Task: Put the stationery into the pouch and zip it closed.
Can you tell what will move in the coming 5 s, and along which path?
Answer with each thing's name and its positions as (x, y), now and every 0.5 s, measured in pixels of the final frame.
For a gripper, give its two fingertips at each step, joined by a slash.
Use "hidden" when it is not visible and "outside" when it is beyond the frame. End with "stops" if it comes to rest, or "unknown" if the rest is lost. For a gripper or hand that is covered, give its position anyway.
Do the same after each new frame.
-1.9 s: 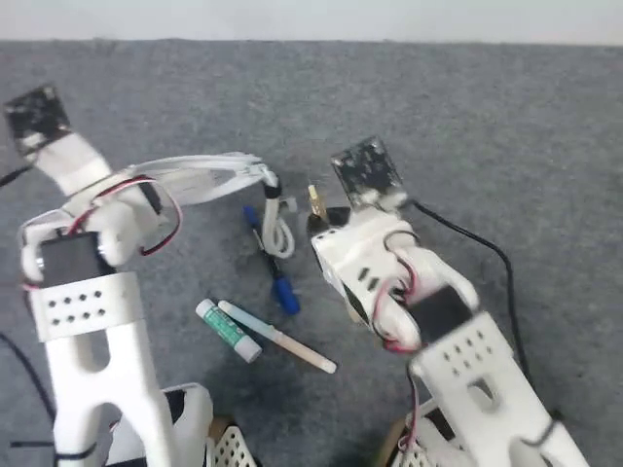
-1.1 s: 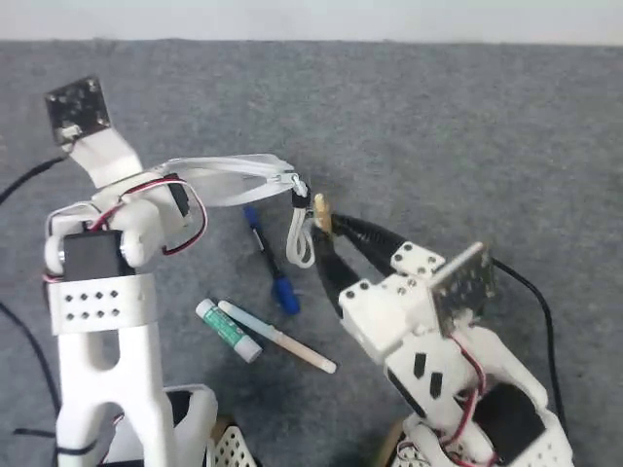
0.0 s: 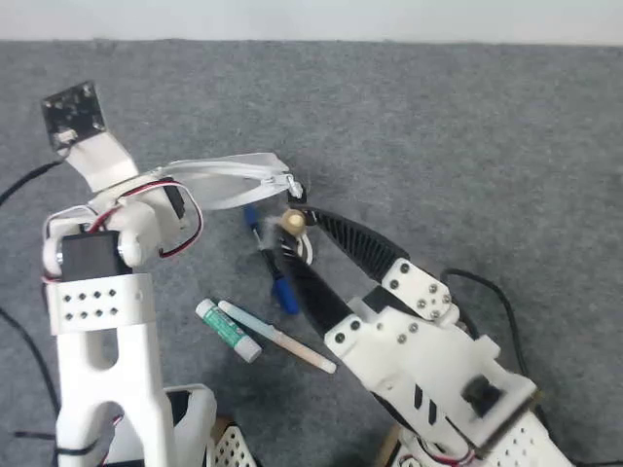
translucent zipper pouch: (221, 181) (220, 181) (219, 182) (218, 182) (218, 182) (218, 183) (218, 183) (218, 182) (218, 181) (181, 183) (134, 183)
tan pen: (290, 232) (268, 212) (246, 192) (230, 177) (234, 182) (239, 187) (237, 188) (225, 183) (218, 186) (181, 185) (134, 187)
left gripper: (170, 193)/(168, 187) (169, 193)/(167, 187) (168, 193)/(166, 187) (166, 193)/(165, 187) (166, 193)/(165, 187) (166, 193)/(165, 187) (166, 193)/(165, 187) (166, 193)/(165, 187) (166, 193)/(165, 187) (132, 196)/(130, 190) (91, 202)/(88, 196)
right gripper: (277, 227)/(294, 207) (256, 205)/(272, 187) (234, 183)/(251, 168) (218, 167)/(235, 154) (228, 175)/(244, 163) (238, 182)/(252, 172) (246, 189)/(262, 176) (250, 195)/(275, 173) (261, 197)/(287, 177) (278, 202)/(303, 184) (281, 205)/(305, 189)

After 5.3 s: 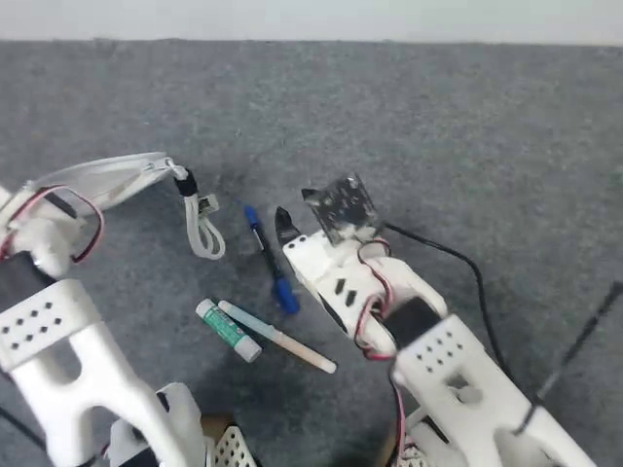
blue marker: (272, 260) (272, 260) (272, 260) (272, 260) (272, 260) (272, 260) (275, 268) (293, 296) (290, 303) stops
right gripper: (279, 207)/(303, 191) (259, 229)/(282, 213) (256, 237)/(278, 223) (255, 247)/(278, 234) (255, 256)/(277, 242) (255, 258)/(275, 245) (262, 259)/(274, 250) (272, 278)/(282, 270) (260, 279)/(273, 269) (259, 271)/(269, 262) (258, 271)/(268, 262)

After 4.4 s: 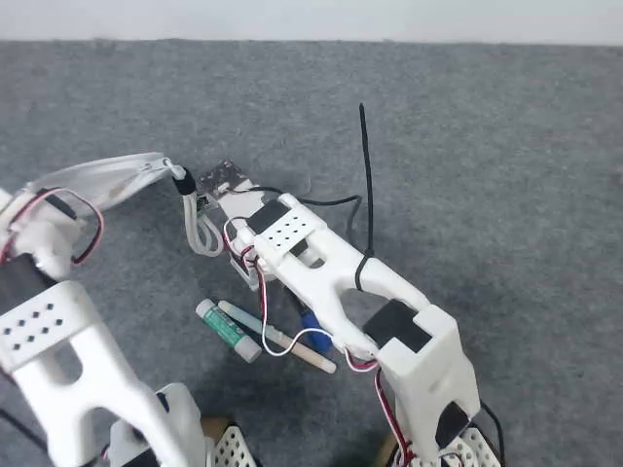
translucent zipper pouch: (103, 184) (103, 184) (114, 184) (169, 183) (213, 184) (219, 190) stops
tan pen: (103, 191) (103, 191) (114, 190) (166, 185) (209, 183) (217, 190) stops
blue marker: (292, 303) (293, 305) (297, 302) (313, 276) (327, 256) (336, 257) (347, 272) (335, 255) (320, 221) (294, 186) (260, 169)
left gripper: (65, 209)/(61, 203) (65, 209)/(61, 203) (75, 208)/(71, 202) (122, 199)/(120, 193) (162, 193)/(160, 187) (167, 196)/(165, 190) stops
right gripper: (259, 270)/(270, 262) (258, 271)/(269, 262) (262, 267)/(273, 258) (287, 244)/(298, 237) (307, 224)/(320, 218) (312, 214)/(326, 207) (318, 228)/(334, 218) (312, 216)/(331, 208) (309, 193)/(330, 184) (290, 166)/(312, 157) (256, 154)/(279, 145)

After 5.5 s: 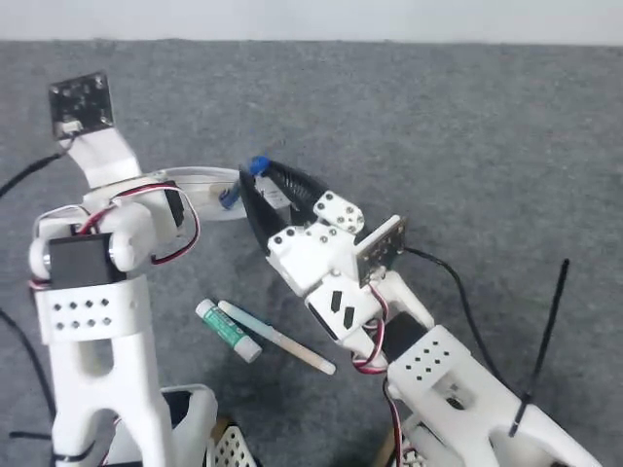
translucent zipper pouch: (220, 194) (220, 196) (211, 196) (197, 194) (182, 191) (144, 190) (117, 190) stops
tan pen: (218, 194) (218, 192) (209, 192) (195, 192) (181, 192) hidden hidden hidden hidden hidden hidden
blue marker: (244, 182) (240, 197) (228, 200) (211, 197) (193, 194) (154, 185) (127, 179) stops
left gripper: (169, 198)/(167, 193) (170, 199)/(168, 193) (162, 199)/(160, 194) (148, 199)/(145, 194) (133, 199)/(130, 194) (98, 203)/(95, 198) (74, 206)/(70, 200) stops
right gripper: (242, 170)/(263, 162) (240, 195)/(254, 185) (245, 211)/(261, 196) (255, 220)/(278, 200) (265, 230)/(295, 203) (254, 264)/(282, 239) (243, 294)/(267, 272) (241, 309)/(261, 288) (239, 320)/(257, 299) (239, 325)/(256, 305) (249, 319)/(262, 305)

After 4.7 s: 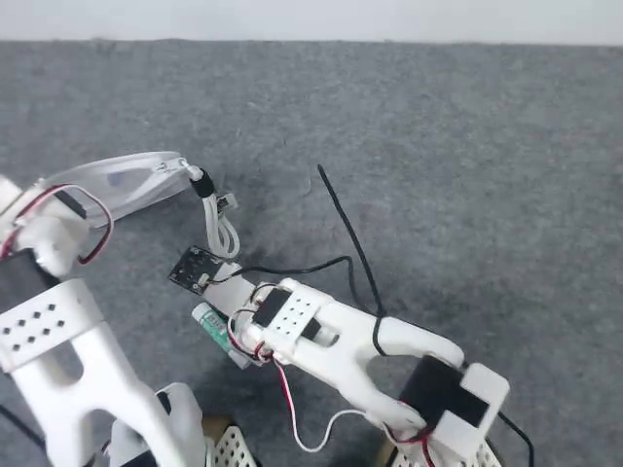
translucent zipper pouch: (117, 190) (117, 190) (117, 190) (117, 190) (117, 190) (117, 190) (124, 188) (160, 181) (196, 179) (201, 180) (209, 180)
blue marker: (127, 179) (127, 179) (127, 179) (127, 179) (127, 179) (127, 179) (133, 181) (168, 185) (198, 176) (203, 176) (209, 176)
pastel blue and peach pen: hidden (291, 331) (307, 324) hidden hidden (299, 324) (287, 307) (281, 278) (283, 248) (281, 225) (272, 203)
green glue stick: (223, 336) (224, 335) (222, 337) (221, 338) (220, 338) (219, 338) (189, 351) (143, 375) (139, 375) (139, 375) hidden
left gripper: (74, 206)/(70, 200) (74, 207)/(70, 201) (74, 207)/(70, 201) (74, 207)/(70, 201) (74, 208)/(70, 202) (74, 208)/(70, 202) (83, 206)/(79, 200) (118, 198)/(115, 192) (150, 193)/(148, 187) (154, 193)/(152, 187) (162, 194)/(160, 188)
right gripper: (239, 326)/(256, 307) (255, 315)/(266, 303) (273, 303)/(282, 293) (261, 304)/(270, 294) (258, 303)/(268, 293) (259, 301)/(269, 291) (250, 282)/(261, 272) (246, 255)/(263, 243) (259, 227)/(279, 215) (270, 217)/(292, 207) (264, 197)/(290, 187)

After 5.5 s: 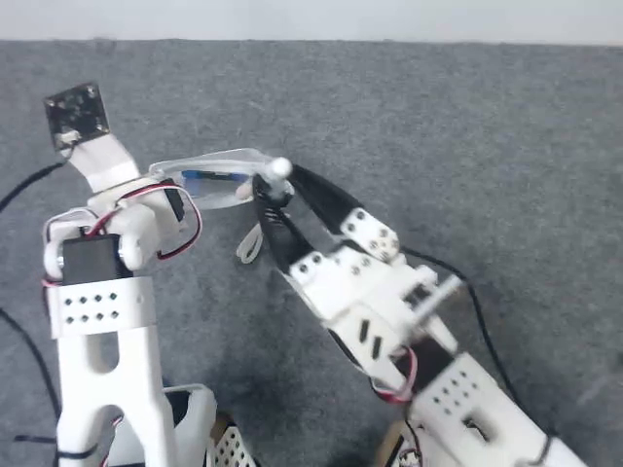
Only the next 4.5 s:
translucent zipper pouch: (216, 180) (218, 181) (219, 183) (219, 182) (218, 181) (178, 188) (139, 196) (117, 198) (124, 191) (128, 186)
blue marker: (216, 176) (217, 181) (218, 186) (217, 184) (216, 183) (178, 190) (140, 197) (120, 198) (125, 190) (129, 184)
pastel blue and peach pen: (263, 180) (249, 189) (235, 198) (224, 190) (214, 181) (171, 190) (127, 199) (103, 202) (108, 198) (112, 194)
left gripper: (170, 195)/(168, 189) (170, 195)/(168, 189) (170, 196)/(168, 190) (171, 196)/(169, 190) (172, 197)/(170, 191) (132, 205)/(130, 200) (92, 214)/(89, 209) (73, 218)/(69, 212) (85, 212)/(81, 207) (94, 208)/(91, 202)
right gripper: (257, 177)/(287, 166) (247, 190)/(269, 179) (237, 203)/(250, 192) (238, 215)/(261, 191) (239, 226)/(272, 191) (218, 280)/(245, 245) (196, 333)/(218, 300) (188, 357)/(207, 324) (201, 334)/(221, 303) (211, 315)/(233, 286)

